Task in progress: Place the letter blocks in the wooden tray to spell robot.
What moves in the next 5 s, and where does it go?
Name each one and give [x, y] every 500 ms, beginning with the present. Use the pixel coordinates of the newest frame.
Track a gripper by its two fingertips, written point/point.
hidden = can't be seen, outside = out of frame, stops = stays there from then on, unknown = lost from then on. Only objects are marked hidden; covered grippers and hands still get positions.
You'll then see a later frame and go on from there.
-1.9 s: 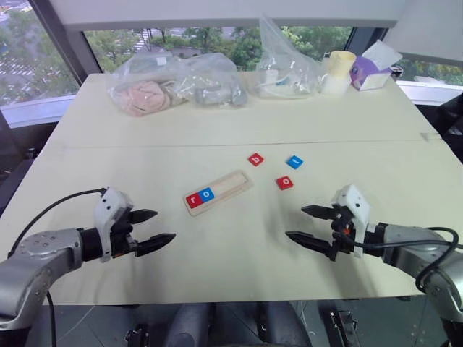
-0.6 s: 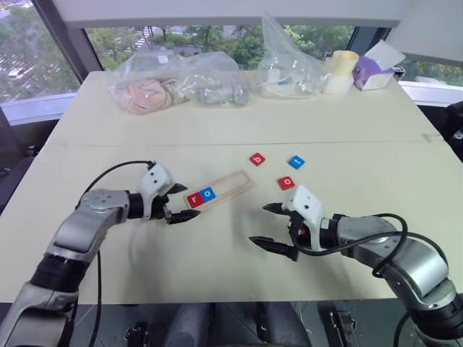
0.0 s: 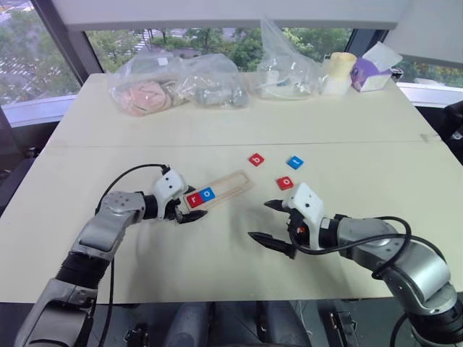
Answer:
wooden tray: [218, 192] [220, 197] [236, 213] [236, 213] [233, 214] stops
red letter r block: [195, 200] [196, 204] [209, 209] [209, 209] [206, 210] stops
blue letter o block: [208, 194] [209, 200] [224, 210] [224, 210] [221, 211] stops
red letter b block: [256, 160] [256, 160] [256, 160] [255, 159] [252, 158] [248, 158] [264, 132] [310, 200] [311, 207] [312, 214] [314, 215]
blue letter t block: [295, 163] [295, 163] [295, 163] [294, 162] hidden [287, 160] stops
left gripper: [196, 189]/[208, 212] [198, 193]/[208, 216] [216, 199]/[214, 226] [212, 197]/[210, 227] [178, 163]/[188, 187] [165, 160]/[184, 180] [193, 167]/[209, 192] [226, 183]/[236, 214] [216, 192]/[222, 224] [205, 200]/[208, 235] [208, 198]/[212, 234]
right gripper: [263, 204]/[247, 233] [266, 198]/[250, 226] [292, 200]/[273, 223] [292, 200]/[272, 221] [265, 162]/[248, 178] [247, 150]/[235, 163] [263, 126]/[255, 132] [310, 194]/[298, 199] [326, 192]/[309, 204] [343, 191]/[320, 209] [324, 199]/[313, 222]

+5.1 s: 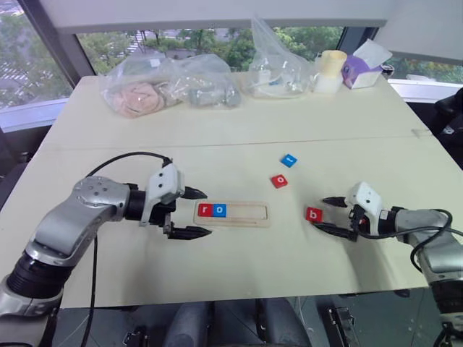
red letter b block: [314, 215] [285, 192] [237, 207] [234, 210] stops
red letter o block: [279, 181] [276, 181] [279, 180] [278, 180] [278, 180] [278, 180] [279, 179] [305, 194] [305, 215] stops
left gripper: [208, 197]/[212, 232] [180, 190]/[187, 222] [179, 194]/[186, 226] [185, 196]/[193, 228] [189, 192]/[198, 223] [206, 175]/[218, 204] [213, 165]/[229, 192] [226, 191]/[234, 226] [229, 197]/[234, 233] [221, 199]/[222, 235] [218, 205]/[219, 242]
right gripper: [321, 200]/[311, 223] [289, 186]/[285, 200] [239, 200]/[236, 215] [237, 196]/[234, 215] [237, 176]/[232, 204] [262, 174]/[252, 190] [279, 172]/[270, 179] [304, 190]/[294, 194] [310, 210]/[293, 211] [323, 187]/[300, 207] [311, 203]/[305, 230]

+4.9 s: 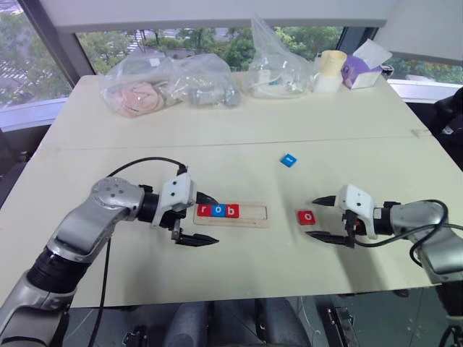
red letter o block: [307, 218] [297, 213] [264, 207] [247, 208] stops
blue letter t block: [289, 160] [287, 160] [288, 160] [287, 160] [287, 160] [287, 160] [287, 160] hidden [285, 159] [283, 161] [304, 155]
left gripper: [218, 204]/[219, 241] [215, 206]/[218, 244] [206, 201]/[209, 237] [204, 199]/[209, 233] [206, 199]/[211, 232] [207, 200]/[212, 233] [208, 200]/[213, 233] [213, 191]/[221, 223] [206, 160]/[220, 187] [205, 165]/[219, 191] [221, 179]/[231, 211]
right gripper: [312, 202]/[305, 232] [301, 207]/[299, 221] [268, 200]/[266, 215] [251, 201]/[249, 216] [247, 199]/[245, 221] [247, 187]/[242, 219] [245, 179]/[239, 210] [263, 138]/[245, 160] [294, 154]/[273, 168] [287, 155]/[272, 165] [306, 150]/[297, 156]

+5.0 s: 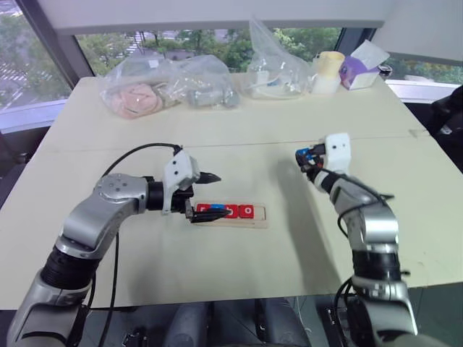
blue letter t block: [304, 155] [301, 208] [297, 215] [297, 215] [295, 214] [294, 214] [266, 205] [263, 211] [257, 211] stops
left gripper: [221, 179]/[231, 211] [228, 197]/[232, 232] [222, 194]/[225, 230] [207, 195]/[209, 231] [205, 196]/[208, 231] [203, 197]/[206, 231] [200, 200]/[203, 234] [200, 201]/[205, 235] [203, 200]/[209, 233] stops
right gripper: [306, 150]/[297, 156] [306, 199]/[293, 203] [308, 191]/[288, 201] [303, 203]/[295, 230] [298, 205]/[292, 226] [294, 207]/[290, 222] [266, 197]/[264, 213] [263, 204]/[260, 219] [258, 204]/[254, 219] [259, 179]/[255, 210] [276, 184]/[268, 213]

